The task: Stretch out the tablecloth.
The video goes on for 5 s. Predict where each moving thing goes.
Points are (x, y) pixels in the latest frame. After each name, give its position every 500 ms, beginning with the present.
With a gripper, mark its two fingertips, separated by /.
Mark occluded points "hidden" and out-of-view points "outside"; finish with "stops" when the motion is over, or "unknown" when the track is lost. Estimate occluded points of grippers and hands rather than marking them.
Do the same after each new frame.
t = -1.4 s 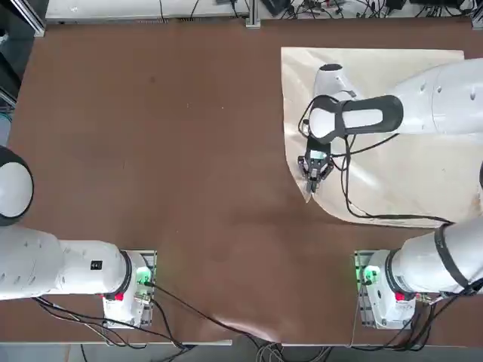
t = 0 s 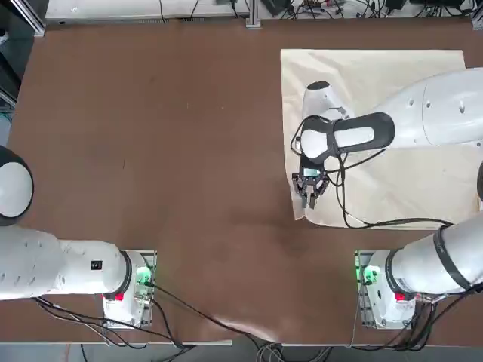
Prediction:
right gripper: (304, 207)/(312, 208) (298, 179)/(311, 182) (291, 150)/(311, 156) (318, 119)/(339, 127) (356, 100)/(376, 108) (392, 120)/(411, 127) (422, 152)/(438, 157) (447, 179)/(459, 183) (456, 191)/(467, 195) (460, 203)/(469, 207) (461, 210)/(469, 214)

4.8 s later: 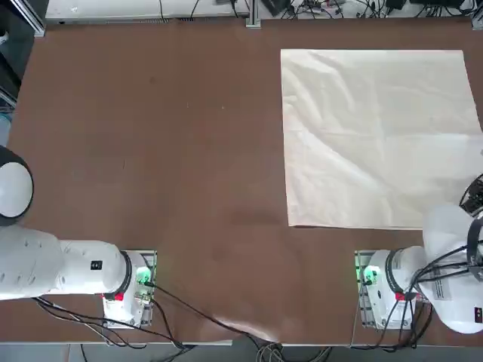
right gripper: (461, 210)/(469, 214) outside outside outside outside (461, 51)/(481, 54) (457, 47)/(481, 47) (451, 41)/(477, 41) (446, 36)/(473, 34) (441, 31)/(468, 28) (436, 20)/(463, 17)

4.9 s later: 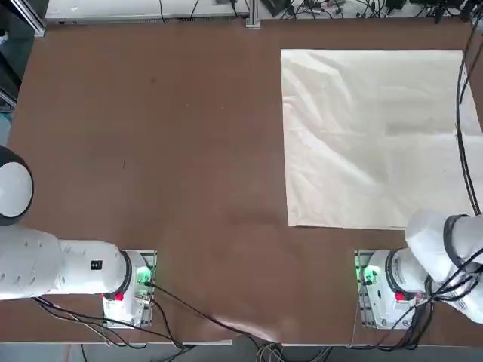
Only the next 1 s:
right gripper: (436, 23)/(463, 20) (434, 11)/(461, 8) (435, 7)/(461, 4)

